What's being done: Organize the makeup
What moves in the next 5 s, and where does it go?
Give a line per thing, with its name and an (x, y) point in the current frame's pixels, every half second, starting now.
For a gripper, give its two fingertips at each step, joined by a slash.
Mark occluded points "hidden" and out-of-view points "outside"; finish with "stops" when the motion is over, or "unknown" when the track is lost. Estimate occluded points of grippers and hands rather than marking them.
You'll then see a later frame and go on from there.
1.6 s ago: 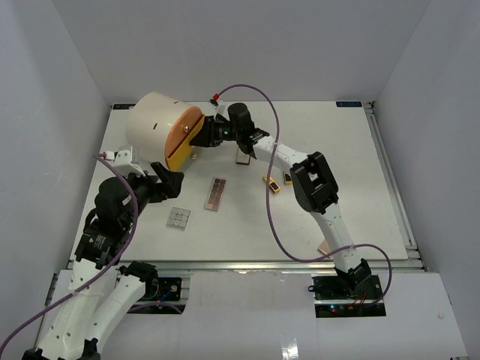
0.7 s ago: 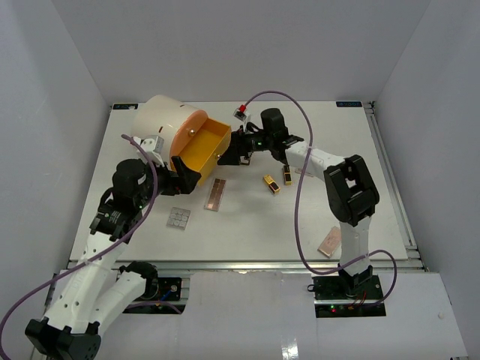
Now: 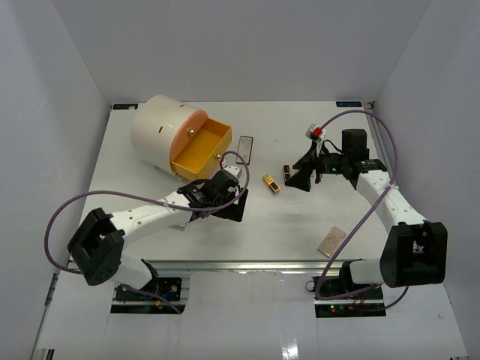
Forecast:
long brown eyeshadow palette: hidden hidden (216, 194) (223, 197) (228, 201) (228, 200) hidden hidden (200, 156) stops
robot's left gripper: (218, 207)/(241, 214) (205, 195)/(227, 202) (208, 194)/(228, 199) (218, 201)/(233, 206) (220, 201)/(239, 207) (223, 206)/(236, 211) (211, 154)/(226, 163) (191, 135)/(204, 145) (186, 132)/(206, 147) (167, 146)/(194, 155) (166, 180)/(191, 186)
robot's right gripper: (284, 182)/(291, 167) (288, 182)/(294, 167) (288, 182)/(295, 167) (289, 181)/(295, 166) (290, 181)/(296, 166) (290, 181)/(296, 166) (291, 181)/(296, 166) (290, 183)/(296, 168) (291, 182)/(297, 168) (296, 164)/(316, 163) (298, 161)/(319, 163)

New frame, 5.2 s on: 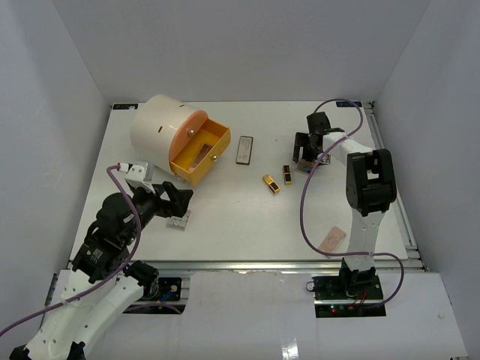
colorful square eyeshadow palette: (306, 164) (307, 164) (302, 168) (229, 139) hidden hidden hidden (198, 152) stops
clear palette with round silver pans: (179, 218) (179, 218) (179, 218) (179, 218) (179, 218) (179, 218) (179, 218) (179, 218) (179, 218) (183, 218) (189, 217)
robot's left gripper: (167, 184)/(191, 189) (167, 186)/(191, 190) (172, 194)/(195, 196) (175, 205)/(197, 202) (169, 211)/(189, 205) (170, 212)/(192, 206) (174, 215)/(198, 208) (166, 220)/(189, 211) (164, 218)/(186, 211) (173, 217)/(193, 212) (181, 219)/(192, 214)
robot's right gripper: (297, 162)/(317, 165) (296, 162)/(318, 165) (297, 164)/(315, 166) (218, 142)/(230, 124) (192, 150)/(202, 132) (193, 146)/(205, 125) (247, 178)/(250, 153) (272, 186)/(274, 163) stops

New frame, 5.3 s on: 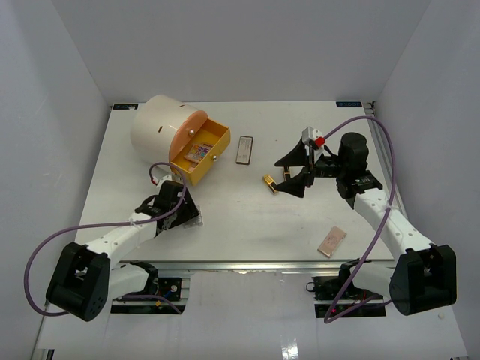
clear palette with round silver pans: (192, 217) (196, 215) (203, 212) hidden hidden hidden hidden hidden hidden hidden (197, 158)
robot's left gripper: (182, 220)/(198, 212) (190, 220)/(210, 212) (193, 218)/(209, 211) (193, 220)/(211, 211) (194, 220)/(212, 213) (196, 227)/(214, 221) (220, 246)/(241, 244) (204, 163)/(227, 164) (189, 139)/(208, 146) (184, 139)/(208, 150) (176, 150)/(204, 155)
robot's right gripper: (274, 186)/(275, 164) (275, 184)/(277, 163) (277, 184)/(278, 163) (278, 183)/(279, 162) (278, 184)/(279, 163) (279, 184)/(280, 164) (281, 182)/(282, 162) (282, 181)/(284, 161) (282, 180)/(284, 161) (282, 180)/(284, 162) (250, 152)/(264, 143)

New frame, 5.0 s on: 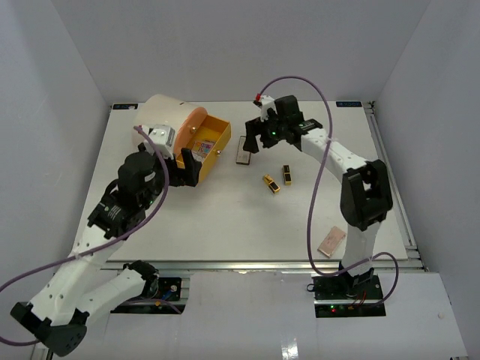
dark-rimmed palette with white label: (245, 150) (245, 150) (245, 150) (245, 150) (248, 152) (252, 148) (231, 133) (200, 140) (203, 140) stops
robot's left gripper: (173, 158)/(200, 162) (160, 186)/(186, 188) (157, 189)/(183, 190) (159, 191)/(183, 192) (159, 192)/(183, 193) (162, 192)/(186, 193) (160, 193)/(184, 194) (157, 194)/(181, 195) (156, 194)/(179, 195) (162, 193)/(185, 195) (181, 191)/(201, 198)
robot's right gripper: (244, 148)/(260, 140) (239, 152)/(258, 150) (236, 150)/(256, 149) (237, 150)/(256, 149) (242, 151)/(254, 150) (248, 152)/(259, 148) (231, 123)/(237, 108) (208, 149)/(202, 134) (210, 147)/(198, 129) (216, 147)/(213, 123) (302, 183)/(312, 160)

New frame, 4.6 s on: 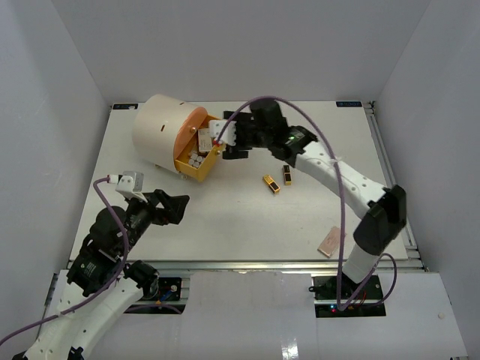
pink rectangular palette: (331, 241) (331, 241) (331, 241) (331, 241) hidden hidden hidden hidden hidden (201, 142) (201, 142)
robot's left gripper: (165, 192)/(188, 195) (183, 191)/(203, 199) (185, 194)/(204, 204) (185, 195)/(204, 205) (185, 197)/(204, 206) (174, 194)/(194, 201) (168, 193)/(188, 198) (168, 190)/(190, 194) (172, 164)/(197, 166) (147, 106)/(166, 103) (135, 108)/(153, 103)
robot's right gripper: (226, 148)/(227, 123) (307, 192)/(314, 169) (341, 242)/(330, 219) (338, 249)/(323, 228) (333, 243)/(324, 231) (273, 176)/(268, 162) (208, 139)/(203, 126) (208, 146)/(199, 123) (239, 113)/(251, 93) (243, 140)/(244, 139) (238, 144)/(238, 144)

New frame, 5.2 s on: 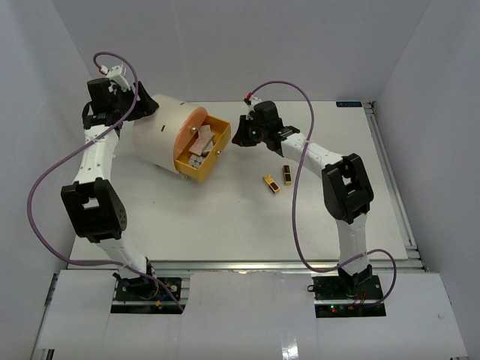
yellow drawer: (203, 147) (188, 143) (188, 144) (189, 144) (189, 144) (189, 144) (193, 147) stops
gray-green drawer: hidden (194, 155) (194, 156) (194, 156) (194, 156) (195, 156) (203, 157) (211, 159) stops
robot's left gripper: (141, 109)/(158, 105) (144, 110)/(160, 109) (143, 110)/(159, 108) (145, 111)/(161, 108) (145, 112)/(161, 108) (145, 112)/(161, 109) (150, 114)/(165, 110) (146, 113)/(162, 108) (128, 95)/(149, 91) (215, 139)/(233, 141) (260, 190)/(283, 188)
robot's right gripper: (232, 141)/(232, 141) (198, 133)/(198, 133) (196, 137)/(196, 136) (209, 152)/(214, 148) (202, 161)/(207, 157) (198, 157)/(202, 154) (209, 162)/(211, 161) (221, 169)/(223, 167) (222, 171)/(228, 166) (260, 153)/(269, 143) (312, 158)/(326, 155)

